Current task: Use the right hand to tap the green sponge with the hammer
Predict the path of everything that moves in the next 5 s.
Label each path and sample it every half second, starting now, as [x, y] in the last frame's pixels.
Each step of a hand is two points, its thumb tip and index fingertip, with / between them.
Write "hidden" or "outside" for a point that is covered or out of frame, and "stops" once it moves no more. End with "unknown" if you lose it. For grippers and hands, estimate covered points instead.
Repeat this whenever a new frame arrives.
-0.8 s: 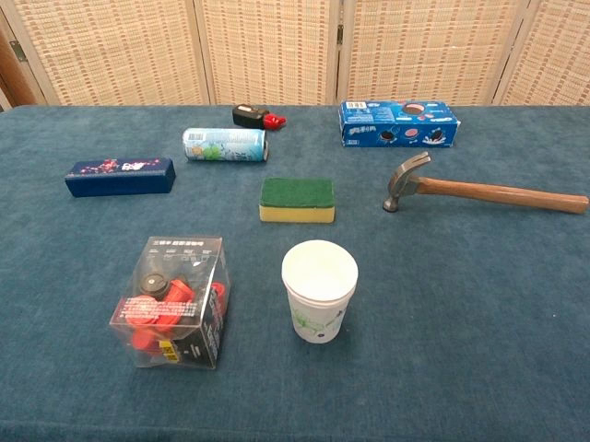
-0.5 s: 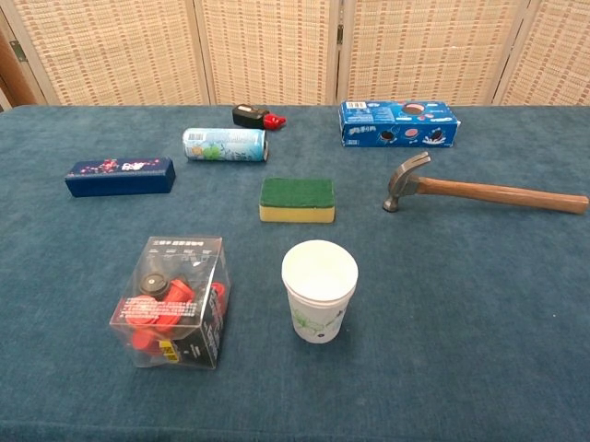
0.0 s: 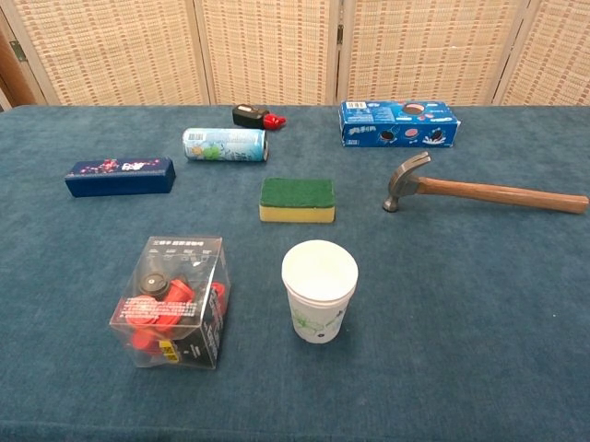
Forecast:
claw hammer with wooden handle: [479, 189] [479, 189] [479, 189] [479, 189] [479, 189] [479, 189] [479, 189] [480, 186] [486, 175] [492, 149] [469, 134]
five-fingered robot hand: outside outside [513, 157]/[478, 119] [473, 176]/[447, 149] [446, 191]/[425, 172] [441, 198]/[423, 177] [440, 198]/[426, 178] [444, 193]/[430, 179] [453, 179]/[438, 165] [464, 156]/[449, 140] [444, 141]/[429, 125]

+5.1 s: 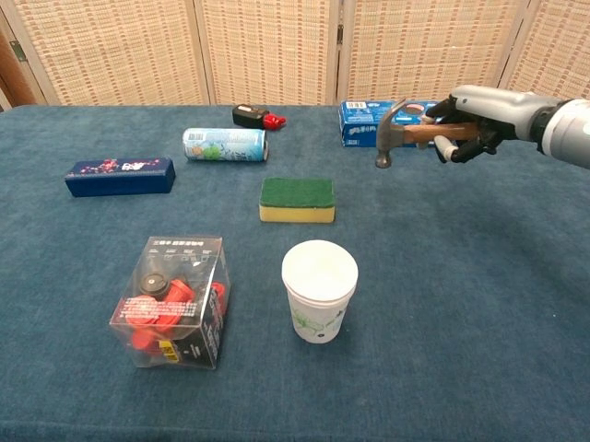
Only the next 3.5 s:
claw hammer with wooden handle: [463, 132] [402, 134] [393, 142] [391, 141] [389, 152] [439, 127] [464, 158] [467, 206]
five-fingered robot hand: [438, 139]/[423, 122] [376, 142]/[362, 126] [367, 150]/[354, 134] [364, 149]/[351, 134] [363, 161]/[349, 145] [412, 133]/[399, 117] [438, 151]/[425, 128] [450, 151]/[434, 94]

